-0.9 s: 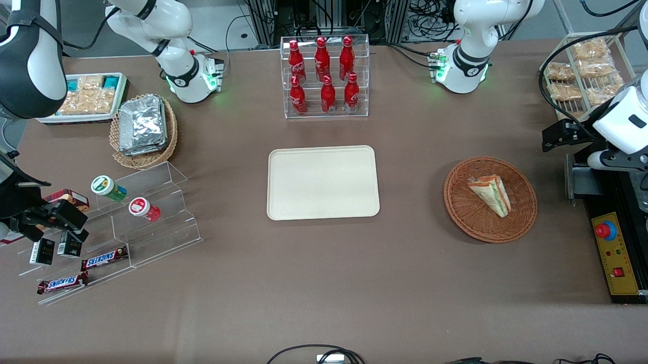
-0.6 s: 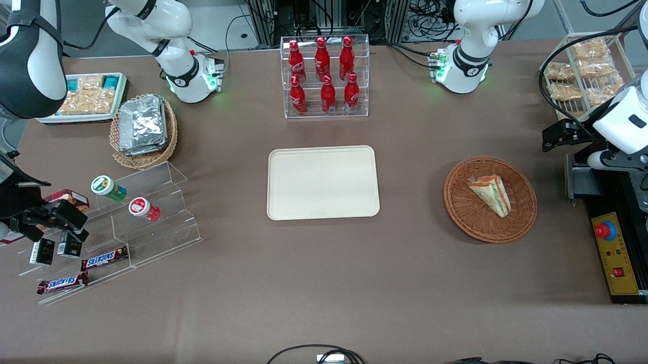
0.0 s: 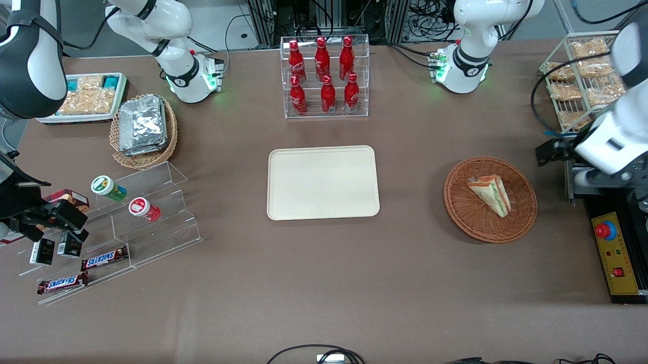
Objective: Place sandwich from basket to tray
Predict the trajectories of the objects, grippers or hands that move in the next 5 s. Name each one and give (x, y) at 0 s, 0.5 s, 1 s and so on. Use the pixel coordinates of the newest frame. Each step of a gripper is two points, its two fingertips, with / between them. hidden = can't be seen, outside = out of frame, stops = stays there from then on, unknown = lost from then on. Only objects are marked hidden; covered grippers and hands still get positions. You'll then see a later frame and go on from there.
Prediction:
wrapped triangular sandwich: (491, 194) (491, 194) (491, 194) (491, 194) (491, 194) (492, 195) (497, 195) (495, 199) (457, 200) (412, 191) (377, 182)
gripper: (540, 164)/(582, 164) (505, 184)/(538, 180) (492, 187)/(520, 178) (482, 192)/(507, 181) (480, 194)/(502, 183) (485, 193)/(497, 186) (492, 191)/(497, 187) (496, 191)/(502, 188) (453, 193)/(459, 191) (408, 178)/(415, 178) (372, 164)/(378, 165)

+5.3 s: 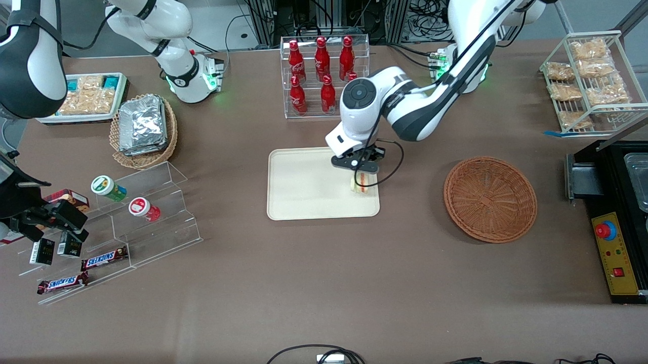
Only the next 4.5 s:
gripper: (359, 161)/(365, 163) (352, 167)/(358, 168) (350, 168)/(357, 170) (341, 175)/(366, 176) (362, 198)/(391, 194) (407, 217)/(437, 205) (430, 220)/(461, 206) (478, 207)/(513, 195) (522, 174)/(562, 168) (532, 159)/(575, 157)

